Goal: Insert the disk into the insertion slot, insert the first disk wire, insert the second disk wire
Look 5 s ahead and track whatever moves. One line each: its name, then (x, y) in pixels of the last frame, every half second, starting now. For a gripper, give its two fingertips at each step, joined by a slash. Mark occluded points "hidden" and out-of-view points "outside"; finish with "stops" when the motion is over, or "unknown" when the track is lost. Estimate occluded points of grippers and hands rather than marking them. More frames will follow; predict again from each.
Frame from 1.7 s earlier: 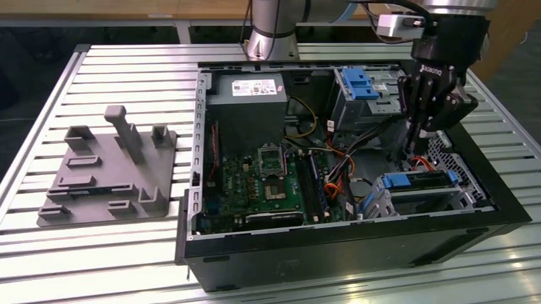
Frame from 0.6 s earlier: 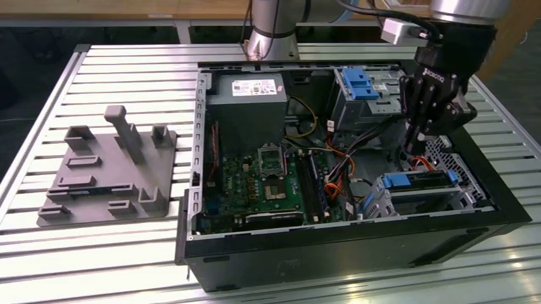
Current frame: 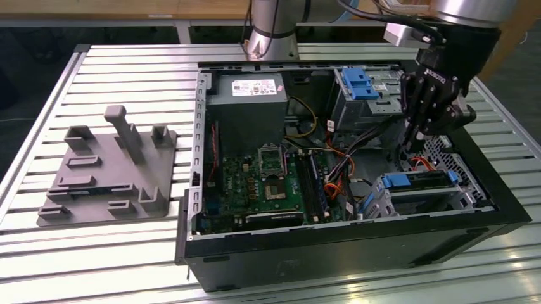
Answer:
black disk wire with blue connector: (401, 153) (401, 153) (402, 154) (402, 155) (403, 156) (403, 157) (404, 158) (405, 159) (405, 160) stops
gripper: (408, 147)/(411, 151) (409, 149)/(412, 153) (409, 149)/(412, 153) (409, 151)/(413, 154) (411, 154)/(415, 158) (412, 155)/(415, 160) (413, 155)/(416, 159) (415, 157)/(418, 162) (416, 160)/(420, 165) (417, 162)/(421, 167) (418, 164)/(422, 169)

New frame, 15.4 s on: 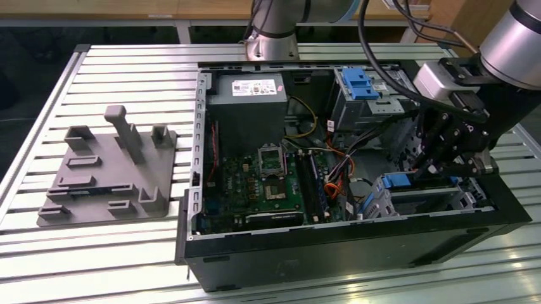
gripper: (417, 171)/(420, 176) (417, 171)/(420, 177) (417, 171)/(420, 177) (417, 172)/(420, 177) (417, 172)/(420, 178) (417, 173)/(420, 179) (419, 163)/(428, 178) (425, 150)/(438, 171) (435, 137)/(449, 157) (444, 139)/(448, 144) (446, 141)/(446, 141)

